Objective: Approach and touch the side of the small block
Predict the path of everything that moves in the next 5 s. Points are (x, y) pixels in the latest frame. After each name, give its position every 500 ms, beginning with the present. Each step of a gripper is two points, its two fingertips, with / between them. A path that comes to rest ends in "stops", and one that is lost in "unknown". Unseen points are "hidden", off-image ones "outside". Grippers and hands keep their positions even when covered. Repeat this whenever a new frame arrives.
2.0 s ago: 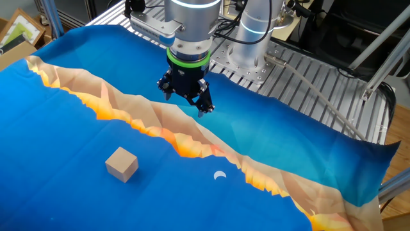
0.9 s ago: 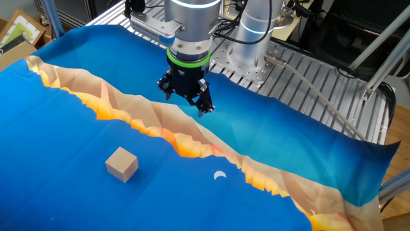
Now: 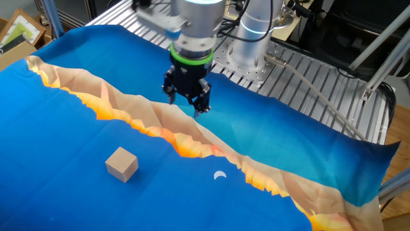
gripper: (196, 121)/(172, 107) (187, 119)/(179, 114) (184, 115)/(184, 115) (183, 116)/(183, 116) (183, 116)/(183, 116) (170, 124)/(170, 124) (151, 132)/(151, 132) stops

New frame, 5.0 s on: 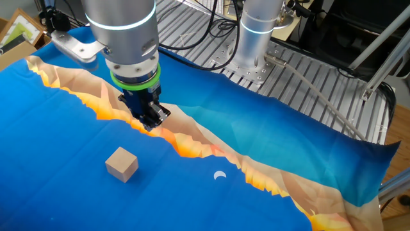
small wooden block: (122, 164) (122, 164) (122, 164) (122, 164) (122, 164) (122, 164) (122, 164) (122, 164) (122, 164) (115, 172) (115, 172)
gripper: (150, 131)/(150, 131) (146, 131)/(146, 131) (140, 140)/(140, 140) (140, 149)/(140, 149) (137, 151)/(137, 151) (135, 153)/(135, 153) (132, 159)/(132, 159) (132, 158)/(132, 158) (131, 161)/(131, 161) (126, 167)/(126, 167) (131, 159)/(131, 159)

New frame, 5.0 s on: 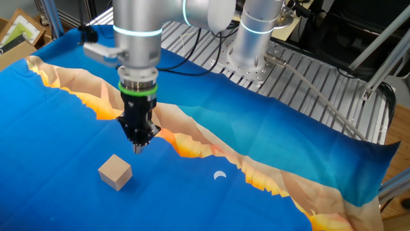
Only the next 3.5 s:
gripper: (134, 158)/(134, 158) (129, 154)/(129, 154) (143, 148)/(143, 148) stops

